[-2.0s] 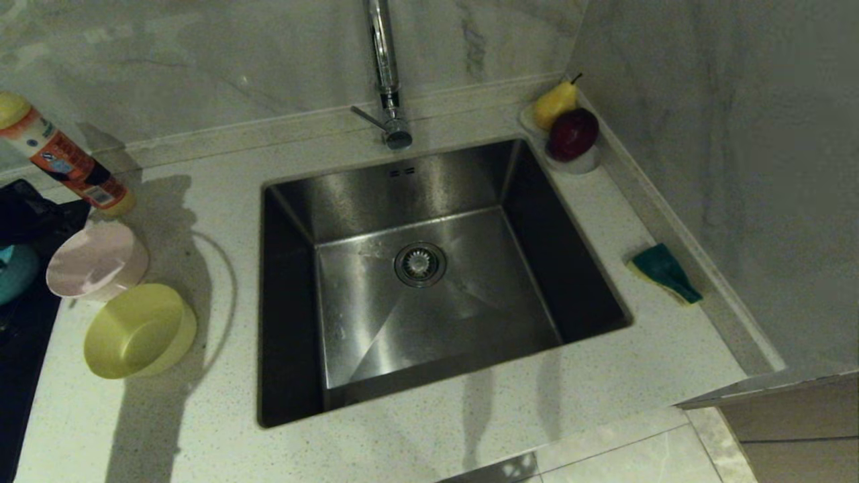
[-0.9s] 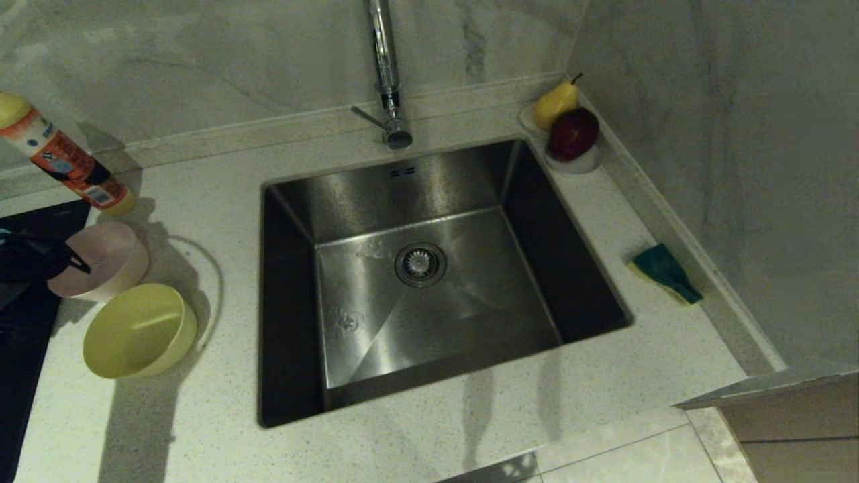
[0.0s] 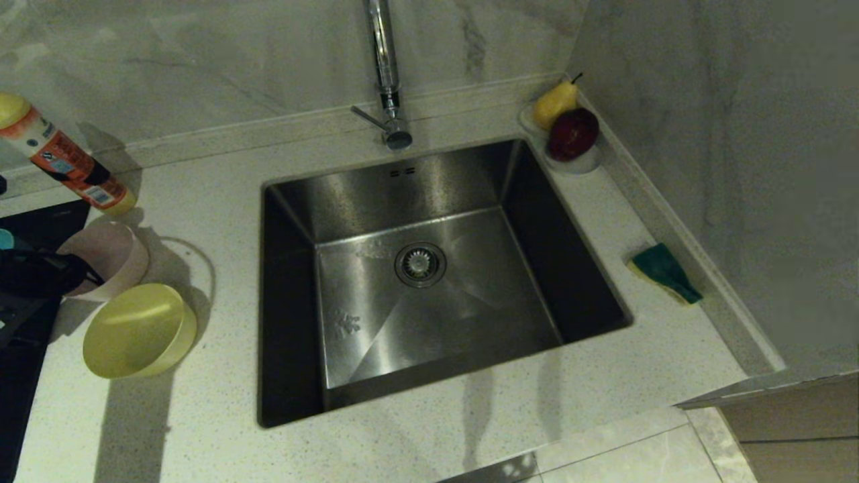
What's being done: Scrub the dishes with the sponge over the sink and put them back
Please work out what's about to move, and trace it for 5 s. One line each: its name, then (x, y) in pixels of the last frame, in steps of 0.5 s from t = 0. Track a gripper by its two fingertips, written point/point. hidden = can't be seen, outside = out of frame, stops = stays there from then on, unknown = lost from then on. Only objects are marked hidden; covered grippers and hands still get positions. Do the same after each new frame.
pink bowl: (98, 262) (98, 262) (86, 260) (70, 242) (59, 225) (104, 271) (115, 301) (117, 306) (107, 303) (114, 315) (112, 314)
yellow bowl: (141, 330) (141, 330) (141, 330) (141, 330) (141, 330) (141, 329) (142, 324) (140, 319) (141, 318) (136, 317) (126, 317)
robot's left gripper: (31, 342)/(98, 285) (49, 325)/(85, 294) (65, 306)/(66, 305) (31, 272)/(32, 271) (18, 257)/(19, 257) (67, 305)/(68, 305) (70, 331)/(71, 330) (76, 331)/(77, 330) (64, 334)/(65, 333) (80, 337)/(81, 337) (72, 340)/(73, 339)

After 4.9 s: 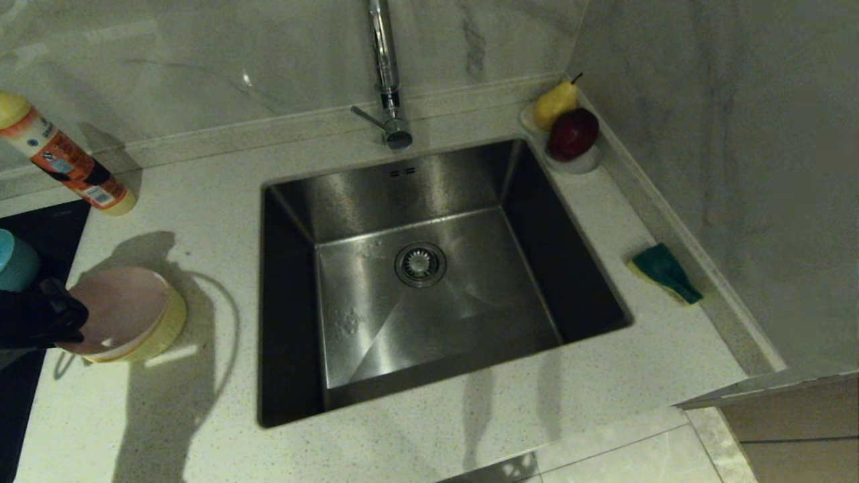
pink bowl: (114, 314) (96, 314) (90, 315) stops
yellow bowl: (129, 317) (110, 317) (103, 318) stops
robot's left gripper: (72, 340)/(73, 339) (48, 336)/(49, 335) (44, 341)/(46, 341) (34, 339)/(67, 318) outside/(44, 269) outside outside outside outside outside outside

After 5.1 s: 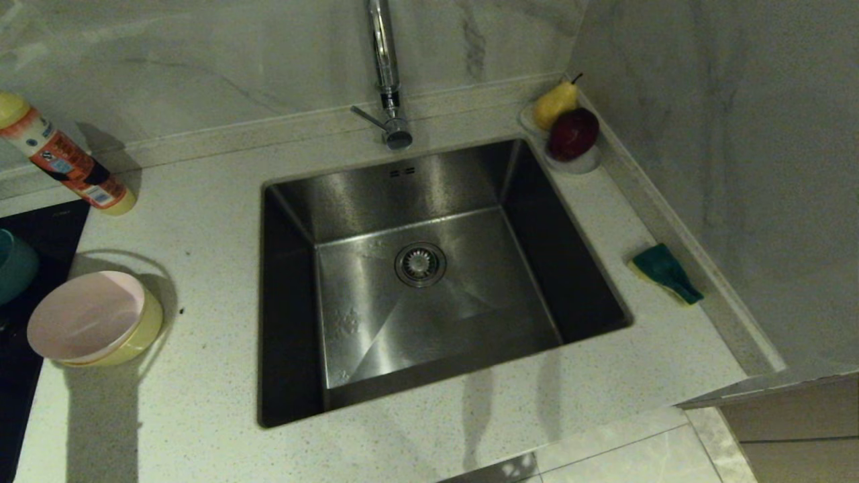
teal bowl: (0, 272) (0, 273) (0, 277) (0, 281) (0, 287) (0, 289) (0, 269) (10, 255) (54, 261) (73, 277) (82, 299)
robot's left gripper: outside outside outside outside outside outside outside outside (10, 297)/(11, 296) (26, 313)/(27, 312) (33, 333)/(34, 332)

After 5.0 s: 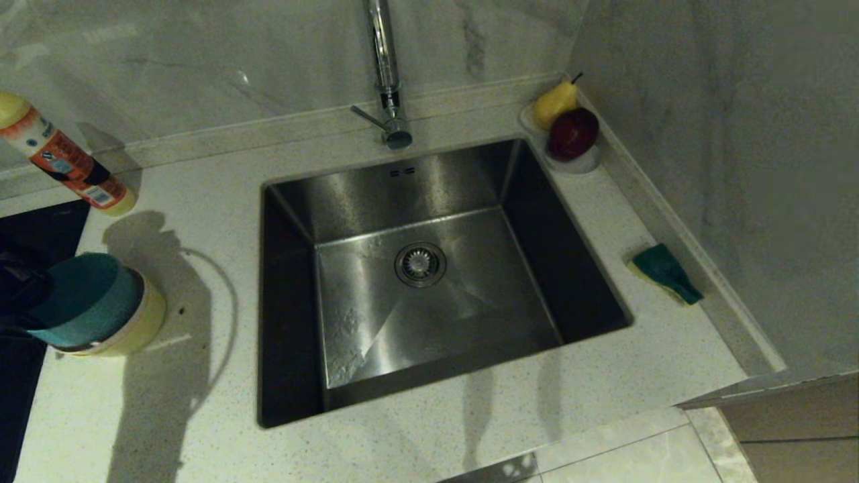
teal bowl: (82, 299) (89, 299) (90, 299) (97, 306) stops
robot's left gripper: (33, 333)/(34, 332) (48, 332)/(49, 331) (47, 329)/(48, 328) (23, 334)/(66, 298) outside/(25, 220) (36, 152)/(37, 152) (143, 146)/(144, 146) outside/(1, 223) outside outside outside

